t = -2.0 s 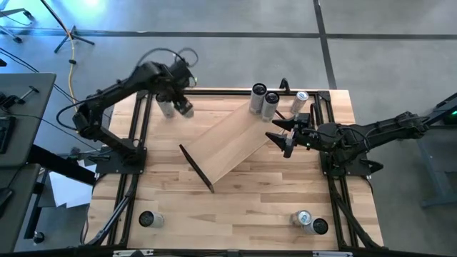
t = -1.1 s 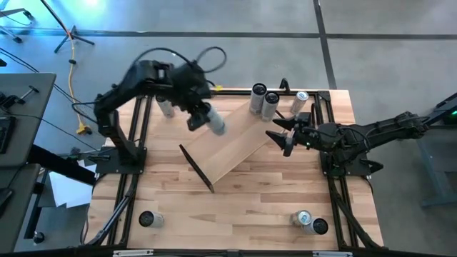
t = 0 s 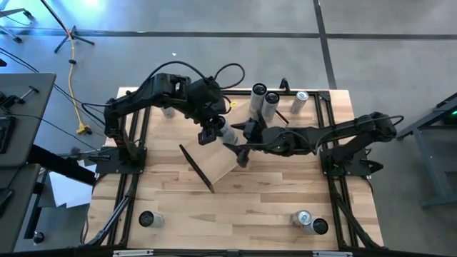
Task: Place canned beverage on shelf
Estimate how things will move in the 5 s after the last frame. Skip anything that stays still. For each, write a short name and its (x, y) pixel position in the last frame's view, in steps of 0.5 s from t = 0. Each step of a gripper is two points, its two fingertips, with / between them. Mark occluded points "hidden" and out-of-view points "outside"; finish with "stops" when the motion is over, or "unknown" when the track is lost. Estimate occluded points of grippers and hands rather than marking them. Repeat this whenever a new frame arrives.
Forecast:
tall silver can with black lid: (226, 132) (230, 134) (230, 134) (230, 134) (236, 135) (259, 138) (270, 140) (261, 137) (255, 128) (247, 124) (242, 126)
robot's left gripper: (219, 120)/(221, 131) (225, 121)/(226, 132) (224, 120)/(226, 131) (225, 117)/(226, 131) (213, 106)/(216, 126) (215, 102)/(218, 123) (219, 120)/(218, 139) (214, 122)/(214, 140) stops
robot's right gripper: (223, 143)/(230, 127) (221, 144)/(228, 128) (222, 142)/(227, 130) (222, 141)/(227, 130) (230, 144)/(235, 131) (259, 148)/(264, 137) (266, 149)/(264, 137) (254, 141)/(256, 130) (246, 129)/(253, 120) (239, 125)/(249, 117) (235, 128)/(246, 120)

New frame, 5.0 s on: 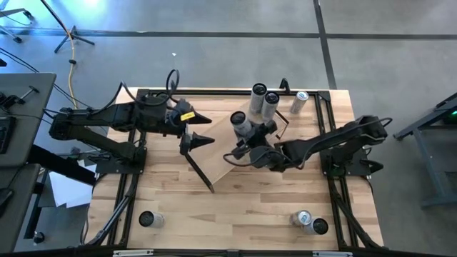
tall silver can with black lid: (242, 126) (245, 134) (261, 133) (251, 135) stops
robot's right gripper: (235, 128)/(246, 120) (239, 138)/(247, 128) (251, 138)/(257, 127) (242, 140)/(247, 129) (239, 141)/(245, 130) (239, 139)/(245, 129) (239, 139)/(244, 128) (238, 142)/(246, 126) (239, 146)/(247, 129) (248, 148)/(256, 131) (263, 153)/(269, 136)

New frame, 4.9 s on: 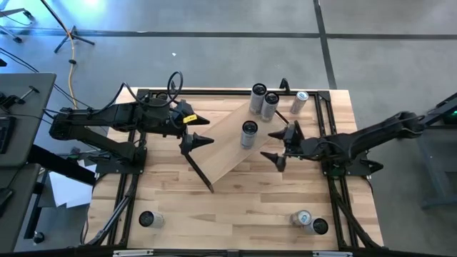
tall silver can with black lid: (248, 135) (248, 135) (248, 135) (248, 135) (248, 135) (248, 135) (248, 134) (249, 128) (249, 124) (249, 121) (249, 118)
robot's left gripper: (210, 123)/(213, 139) (210, 122)/(213, 140) (210, 127)/(212, 143) (195, 111)/(198, 127) stops
robot's right gripper: (261, 152)/(268, 136) (265, 159)/(268, 143) (266, 163)/(267, 153) (254, 154)/(254, 154) (247, 152)/(247, 152) (246, 148)/(246, 148) (248, 144)/(248, 144) (248, 138)/(248, 138) (250, 135)/(250, 135) (250, 131)/(250, 131) (250, 129)/(250, 129)

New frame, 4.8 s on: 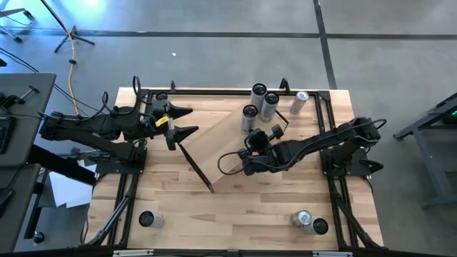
tall silver can with black lid: (249, 119) (248, 117) (247, 114) (247, 111) (247, 109) stops
robot's right gripper: (250, 130)/(250, 130) (250, 128)/(250, 128) (249, 125)/(249, 125) (250, 122)/(250, 122) (249, 119)/(249, 119) (249, 119)/(249, 119) (250, 117)/(250, 117) (250, 117)/(250, 117) (252, 125)/(252, 125) (280, 134)/(280, 134) (276, 141)/(276, 141)

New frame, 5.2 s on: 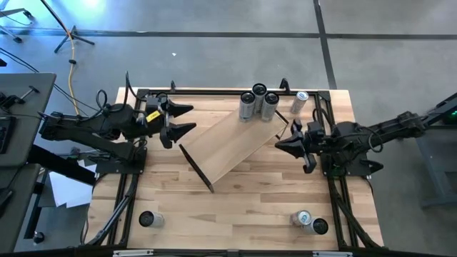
robot's left gripper: (194, 107)/(196, 123) (195, 110)/(196, 128) (196, 114)/(195, 131) (202, 131)/(198, 142) (175, 160)/(183, 174) (147, 186)/(158, 202) (133, 207)/(147, 221) (138, 213)/(152, 226) (140, 212)/(154, 225) (142, 213)/(154, 225) (146, 214)/(154, 221)

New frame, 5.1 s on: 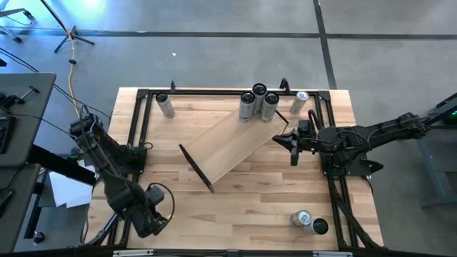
tall silver can with black lid: hidden hidden (166, 198) (165, 199) (164, 201) (173, 197) (197, 172) (206, 147) (209, 141) (221, 148) (227, 149)
robot's left gripper: (147, 214)/(154, 221) (150, 206)/(156, 215) (155, 191)/(159, 199) (157, 183)/(161, 191) (155, 186)/(159, 194) (164, 185)/(165, 192) (189, 158)/(187, 170) (190, 139)/(190, 151) (192, 135)/(193, 147) (205, 144)/(207, 155) (213, 143)/(215, 153)
robot's right gripper: (273, 138)/(273, 138) (273, 138)/(273, 138) (272, 137)/(272, 137) (264, 141)/(264, 141) (261, 139)/(261, 139) (261, 138)/(261, 138) (261, 131)/(261, 131) (263, 124)/(263, 124) (263, 123)/(263, 123) (270, 132)/(267, 128) (255, 134)/(259, 118)

